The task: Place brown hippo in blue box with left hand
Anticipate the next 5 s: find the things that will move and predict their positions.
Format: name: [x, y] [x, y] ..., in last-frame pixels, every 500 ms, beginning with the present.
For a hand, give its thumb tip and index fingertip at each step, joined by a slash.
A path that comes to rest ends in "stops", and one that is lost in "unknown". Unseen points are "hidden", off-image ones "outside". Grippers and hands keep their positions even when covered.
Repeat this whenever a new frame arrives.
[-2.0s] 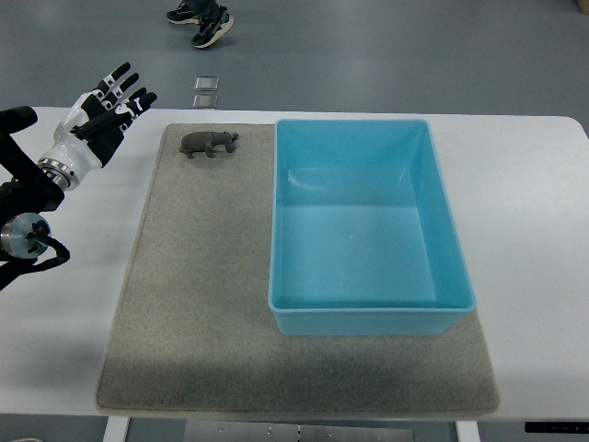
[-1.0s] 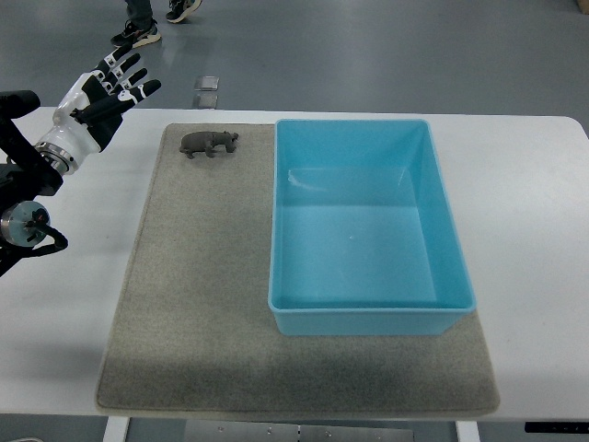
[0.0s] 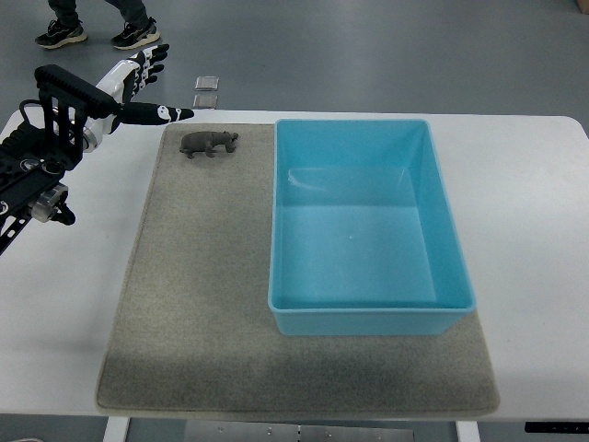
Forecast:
black and white robot hand: [192, 113]/[168, 46] [198, 141]/[195, 69] [177, 154]/[187, 84] [194, 150]/[205, 93] [193, 150]/[205, 110] [203, 156]/[216, 118] [205, 154]/[218, 122] [204, 154]/[217, 124] [203, 154]/[215, 125] [202, 155]/[213, 126] [203, 154]/[213, 130]

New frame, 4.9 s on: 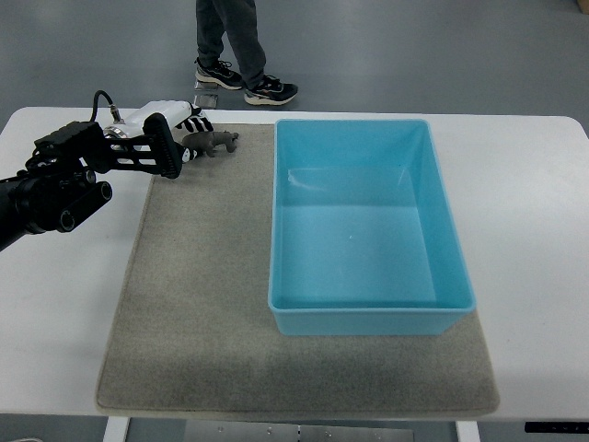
brown toy hippo: [209, 143] [213, 141] [219, 106] [256, 77] [329, 97] [351, 151] [351, 177] [341, 216] stops
black and white robot hand: [202, 154]/[213, 130] [205, 152]/[215, 130] [212, 119]/[221, 95] [247, 91]/[258, 65] [313, 111]/[332, 82] [335, 161]/[357, 136] [335, 183]/[357, 162] [332, 195]/[367, 155] [311, 147]/[324, 85] [289, 98]/[281, 15] [236, 78]/[209, 8]

